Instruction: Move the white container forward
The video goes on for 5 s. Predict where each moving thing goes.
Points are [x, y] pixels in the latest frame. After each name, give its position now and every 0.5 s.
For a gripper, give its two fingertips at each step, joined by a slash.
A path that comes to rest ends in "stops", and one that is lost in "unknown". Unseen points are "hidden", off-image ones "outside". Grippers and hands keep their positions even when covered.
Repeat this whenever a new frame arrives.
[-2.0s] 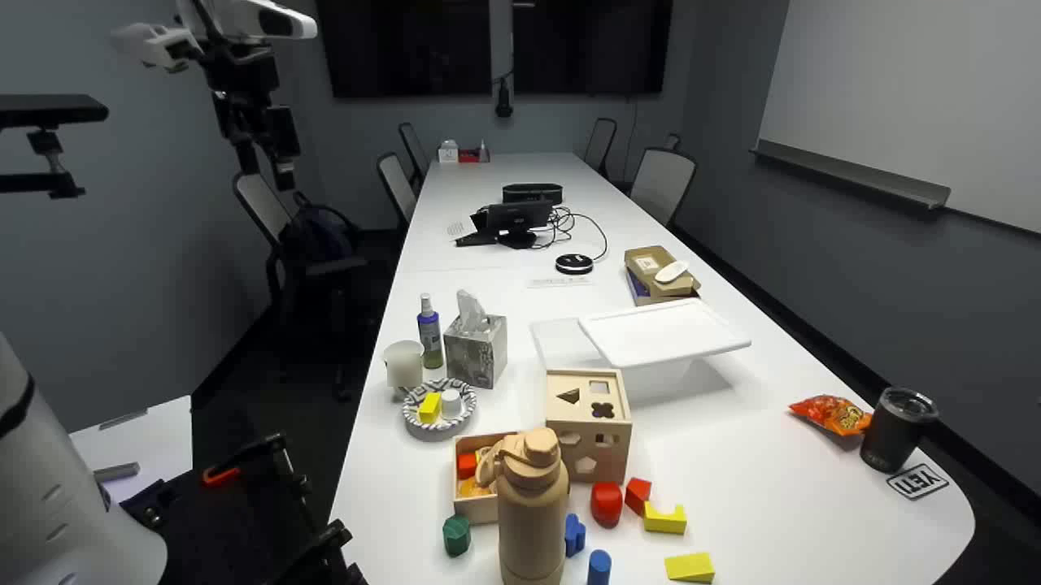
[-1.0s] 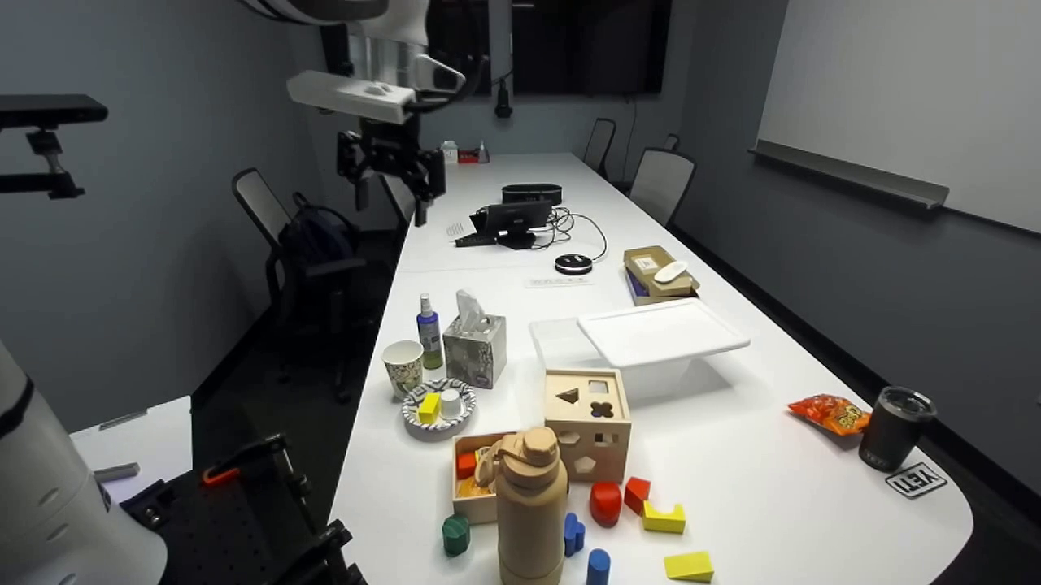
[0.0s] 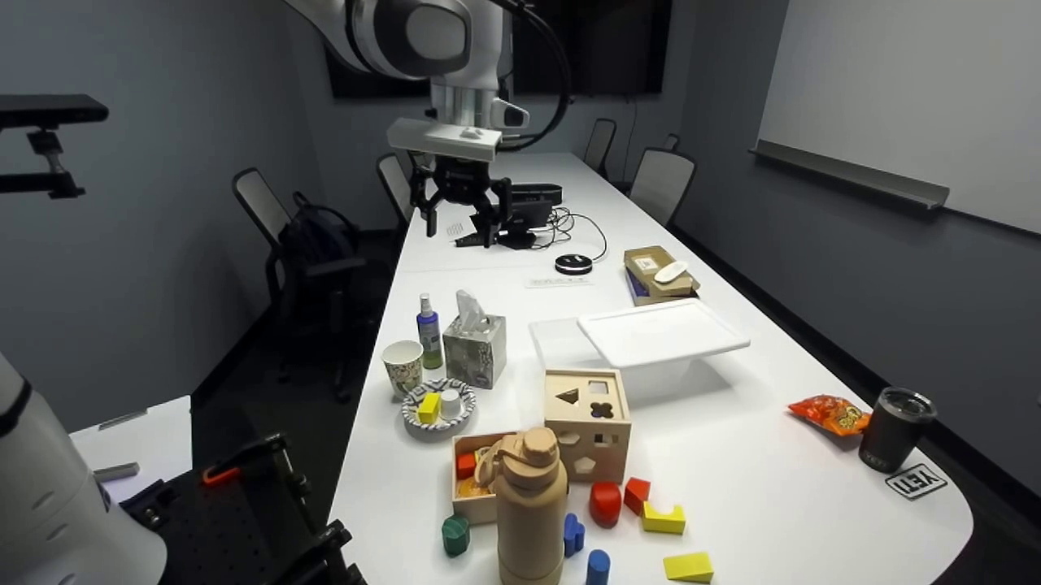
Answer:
gripper: [488, 244]/[436, 236] [528, 237]/[479, 240] [575, 268]/[530, 273] [602, 297]/[559, 303] [607, 318]/[566, 322] [607, 335]/[567, 337] [608, 342]/[568, 343] stops

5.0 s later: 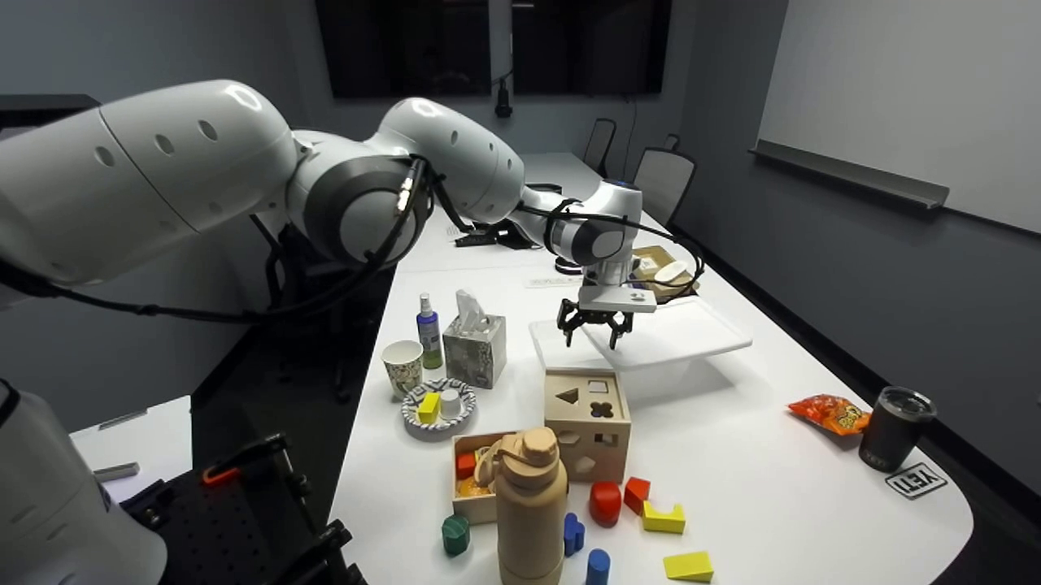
white plastic lid: [665, 332] [656, 335] [648, 335] [639, 338] [631, 338] [616, 339] [601, 340] [586, 341] stops
translucent white container: [613, 354] [613, 354] [610, 355] [608, 356] [604, 356] [597, 357] [590, 358] [582, 359] stops
gripper: [610, 346]/[571, 345] [596, 346]/[557, 343] [584, 345]/[546, 341] [574, 346]/[537, 341] [565, 346]/[528, 340] [550, 346]/[514, 339] [536, 342]/[501, 334] [519, 340]/[485, 332] [507, 344]/[473, 334] [504, 347]/[468, 338] [516, 316]/[479, 308]

